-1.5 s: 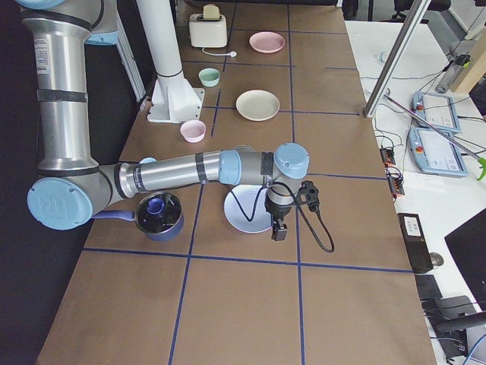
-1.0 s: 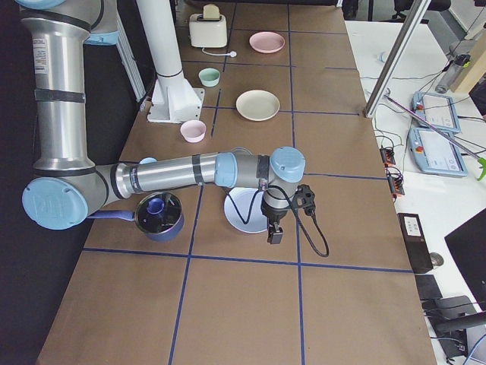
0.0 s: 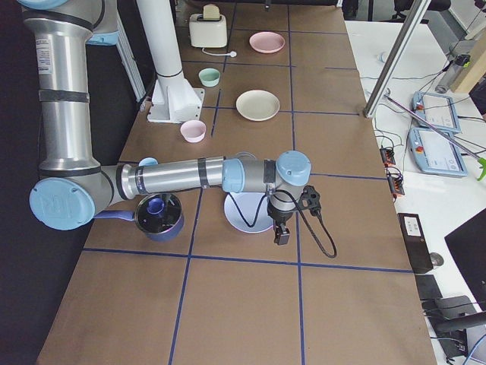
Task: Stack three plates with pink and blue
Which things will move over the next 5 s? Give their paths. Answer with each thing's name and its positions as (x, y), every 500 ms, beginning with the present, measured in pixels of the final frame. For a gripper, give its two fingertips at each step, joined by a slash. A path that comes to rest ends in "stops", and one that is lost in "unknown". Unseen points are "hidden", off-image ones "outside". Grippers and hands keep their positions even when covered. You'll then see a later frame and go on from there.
pink plate: (267, 42) (267, 42) (267, 42) (269, 45) (271, 53) (271, 64) (267, 78) (262, 92) (257, 104) stops
robot's left gripper: (267, 6)/(265, 12) (267, 23)/(267, 29) (269, 30)/(269, 35) (269, 38)/(269, 39) (275, 43)/(275, 43) (273, 61)/(273, 61) (262, 85)/(262, 85) (268, 78)/(267, 81) (274, 67)/(273, 70) stops
robot's right gripper: (271, 216)/(277, 241) (273, 219)/(280, 243) (272, 216)/(280, 240) (271, 214)/(279, 238) (272, 211)/(280, 234) (271, 210)/(280, 234) (271, 210)/(279, 233) (271, 207)/(280, 230) (262, 217)/(267, 241) (262, 223)/(265, 246) (258, 224)/(259, 244)

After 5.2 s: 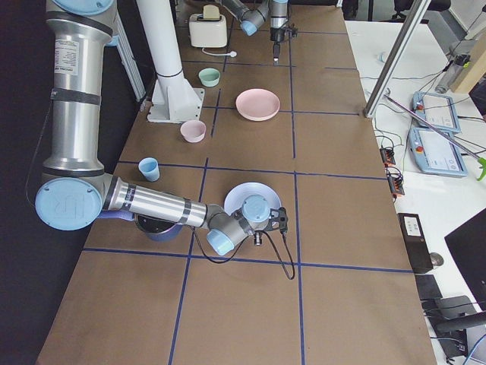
light blue plate: (252, 205) (255, 190) (255, 158) (256, 123) (256, 101) stops
robot's left gripper: (275, 65)/(275, 68) (275, 64)/(275, 67) (275, 63)/(275, 66) (276, 63)/(276, 65) (276, 62)/(277, 65) (278, 56)/(279, 59) (284, 31)/(283, 35) outside/(282, 5) outside outside outside
robot's right gripper: (258, 225)/(258, 239) (258, 213)/(258, 214) (263, 151)/(263, 152) (259, 119)/(259, 120) (253, 111)/(253, 118) (268, 117)/(266, 134) (281, 160)/(282, 180) (278, 204)/(285, 228) (268, 223)/(275, 249) (265, 225)/(272, 250) (265, 226)/(272, 252)

